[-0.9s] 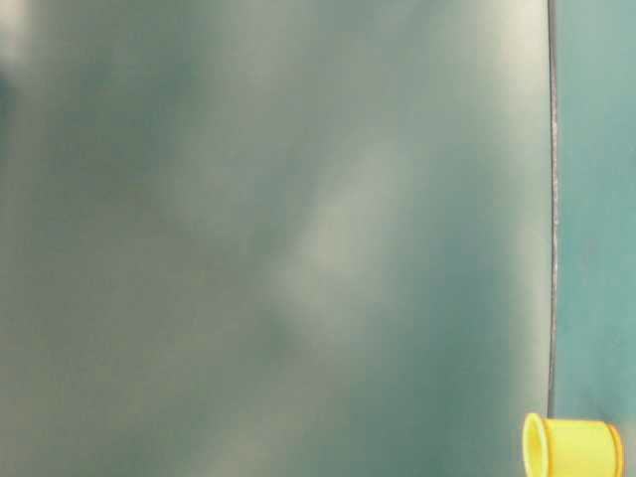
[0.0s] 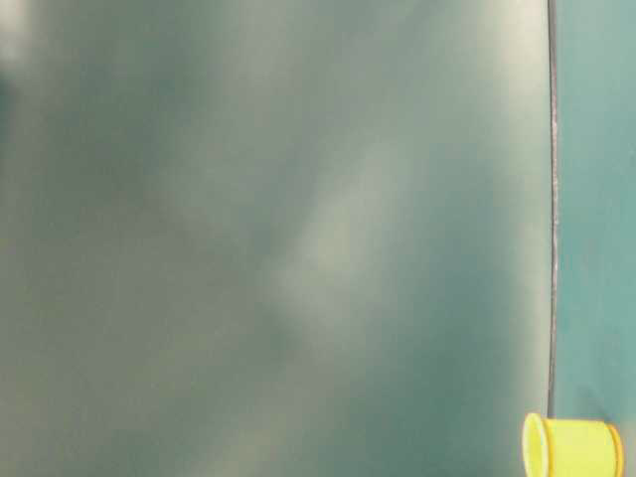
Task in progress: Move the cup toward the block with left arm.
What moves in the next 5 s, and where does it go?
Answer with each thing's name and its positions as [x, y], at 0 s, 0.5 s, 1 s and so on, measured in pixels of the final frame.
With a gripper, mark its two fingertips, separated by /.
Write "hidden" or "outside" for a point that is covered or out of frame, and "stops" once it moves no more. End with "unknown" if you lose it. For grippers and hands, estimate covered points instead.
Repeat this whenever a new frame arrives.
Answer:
yellow plastic cup: [573, 448] [573, 448] [573, 448] [573, 448] [573, 448] [573, 448] [573, 446] [573, 435] [561, 410] [491, 343] [461, 231]
black robot gripper: outside outside outside outside outside outside outside [602, 434]/[582, 441] [586, 387]/[568, 403] [513, 318]/[498, 340] [489, 203]/[475, 232]

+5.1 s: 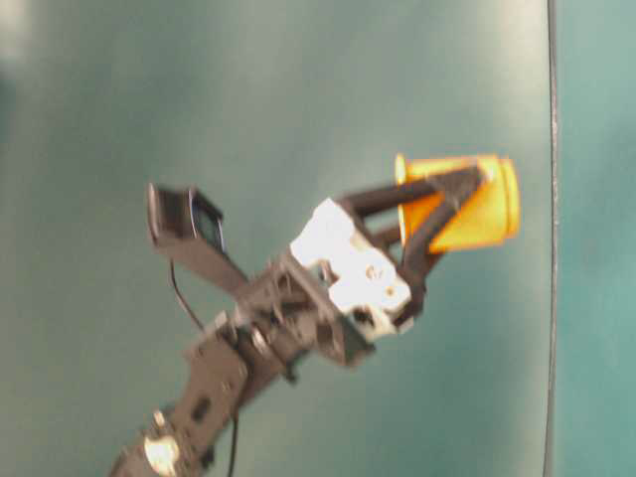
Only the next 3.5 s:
yellow plastic cup: [457, 203] [507, 78] [576, 21] [590, 12] [599, 12] stops
black robot gripper: [486, 174]/[472, 205] [547, 39]/[525, 79] outside outside outside outside outside outside

